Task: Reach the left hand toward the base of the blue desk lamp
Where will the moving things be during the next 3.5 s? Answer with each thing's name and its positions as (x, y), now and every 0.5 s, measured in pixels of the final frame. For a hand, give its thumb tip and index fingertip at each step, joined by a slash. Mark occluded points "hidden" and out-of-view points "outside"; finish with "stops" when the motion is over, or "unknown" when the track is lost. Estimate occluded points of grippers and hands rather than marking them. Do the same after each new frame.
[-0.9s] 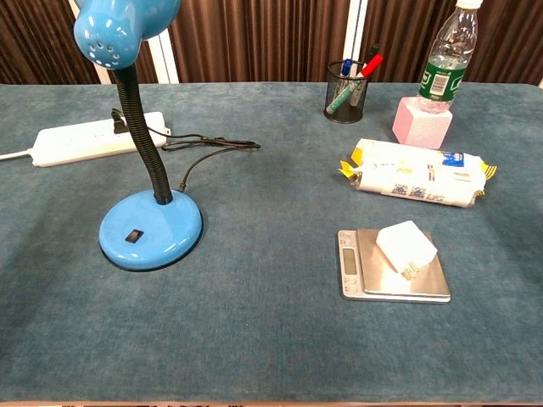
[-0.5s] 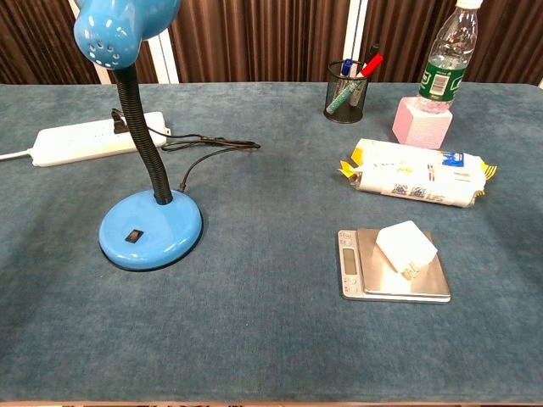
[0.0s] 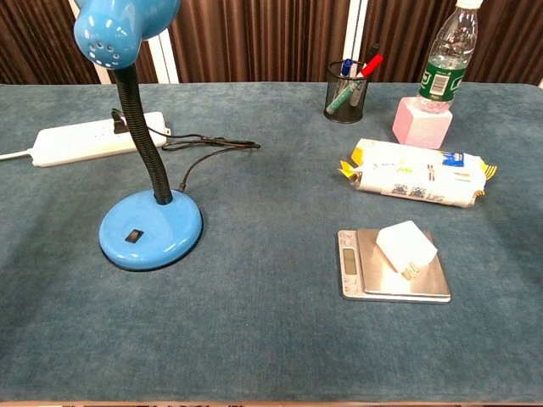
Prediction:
left robot hand: outside (0, 187)/(3, 122) (31, 229)/(60, 169) (69, 273)/(124, 220) (86, 278)/(138, 228) (88, 284)/(141, 232) (88, 274)/(139, 222) (17, 188)/(33, 127)

